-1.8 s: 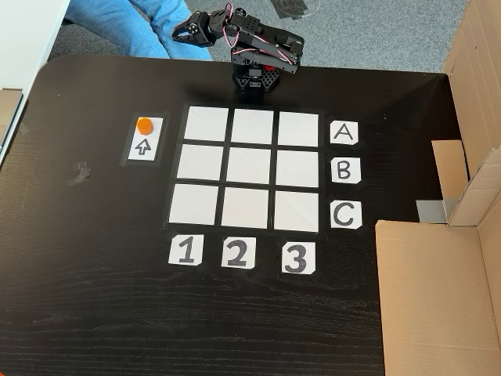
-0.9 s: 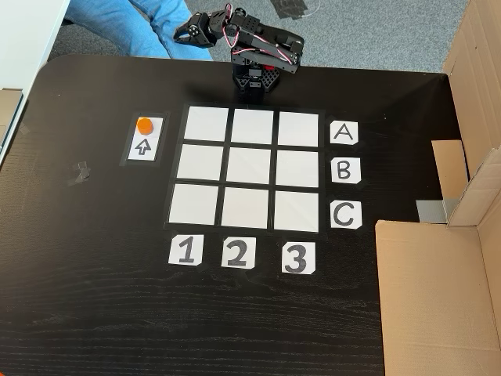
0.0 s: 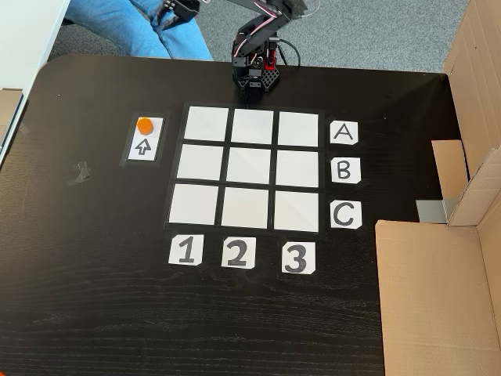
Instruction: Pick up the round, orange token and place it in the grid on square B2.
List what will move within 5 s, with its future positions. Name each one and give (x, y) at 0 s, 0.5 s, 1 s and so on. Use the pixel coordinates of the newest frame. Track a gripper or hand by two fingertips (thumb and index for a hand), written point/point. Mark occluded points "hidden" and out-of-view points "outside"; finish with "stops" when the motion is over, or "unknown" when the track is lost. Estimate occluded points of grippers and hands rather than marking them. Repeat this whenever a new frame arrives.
gripper: (159, 31)/(158, 31) (139, 46)/(106, 32) (139, 80)/(99, 70) (148, 92)/(99, 86) (156, 103)/(107, 107) (156, 113)/(108, 121) (157, 120)/(111, 131) (158, 118)/(114, 135) (160, 118)/(118, 138) (157, 120)/(115, 139) (154, 124)/(131, 134)

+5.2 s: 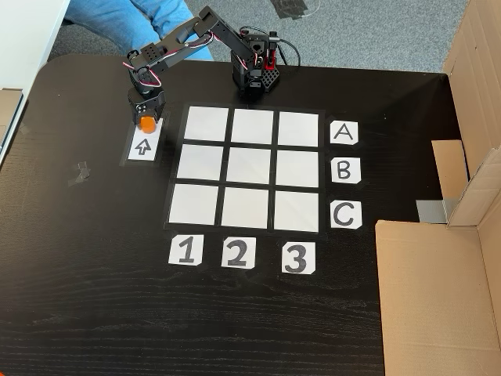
round orange token: (148, 125) (155, 122) (171, 116) (213, 121) (242, 139) (241, 150) (245, 156) stops
gripper: (155, 125)/(144, 130) (151, 121)/(142, 124) (162, 114)/(155, 117) (219, 121)/(217, 126) (241, 136)/(240, 142) (241, 147)/(240, 154) (245, 152)/(243, 159) (247, 153)/(244, 163) (247, 147)/(240, 174) (206, 123)/(186, 130) (163, 47)/(163, 47)

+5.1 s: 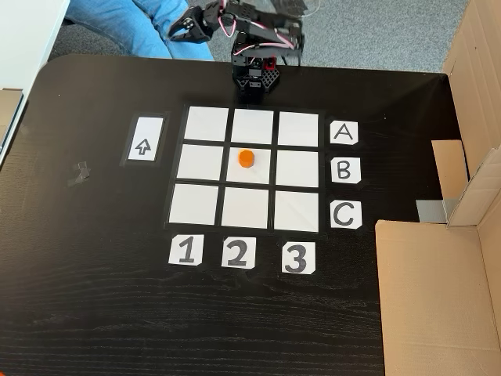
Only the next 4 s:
human hand: outside outside outside (115, 5)/(140, 16) (115, 5)/(141, 14) (116, 5)/(141, 13) (113, 1)/(139, 10) (119, 2)/(126, 5) (119, 2)/(126, 5)

